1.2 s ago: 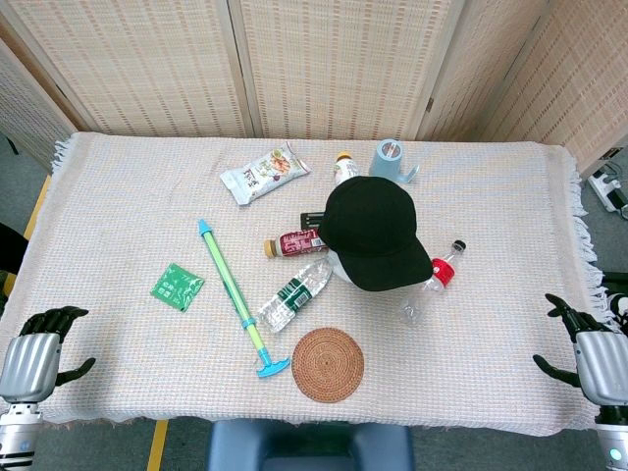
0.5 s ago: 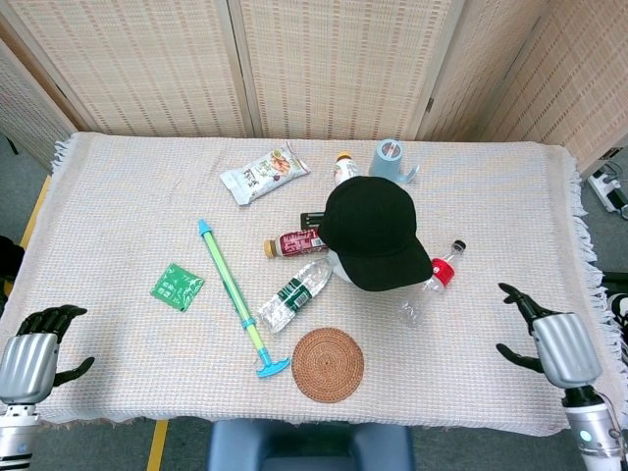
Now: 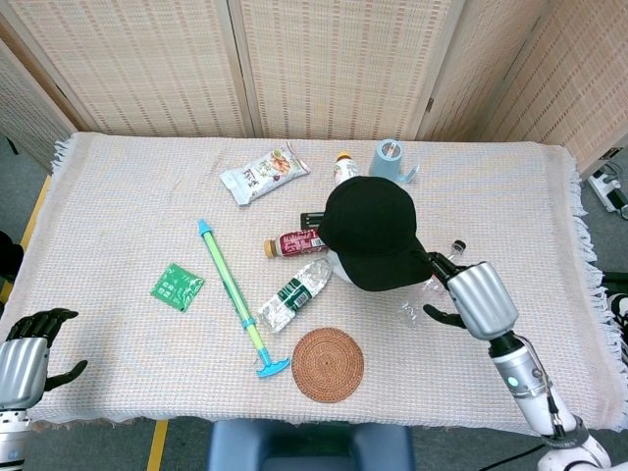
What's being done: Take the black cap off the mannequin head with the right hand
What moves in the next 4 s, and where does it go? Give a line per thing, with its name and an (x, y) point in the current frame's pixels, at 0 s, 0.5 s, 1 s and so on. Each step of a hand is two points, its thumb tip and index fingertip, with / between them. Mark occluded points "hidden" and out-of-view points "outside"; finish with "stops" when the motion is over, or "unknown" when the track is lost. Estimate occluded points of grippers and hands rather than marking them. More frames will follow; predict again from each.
black cap: (374, 232) (373, 230) (371, 220) (386, 185) (419, 158) (452, 185) (460, 212) (452, 218) (452, 221)
left robot hand: (85, 362)/(77, 314) (82, 363)/(73, 315) (82, 363)/(73, 315) (85, 361)/(77, 313) (89, 360)/(81, 311) (93, 360)/(87, 311) stops
right robot hand: (425, 307)/(415, 252) (401, 284)/(399, 254) (406, 266)/(404, 242) (422, 219)/(427, 199) (446, 192)/(452, 168) (478, 214)/(480, 187) (480, 240)/(478, 209) (473, 257)/(470, 209) (486, 273)/(483, 206)

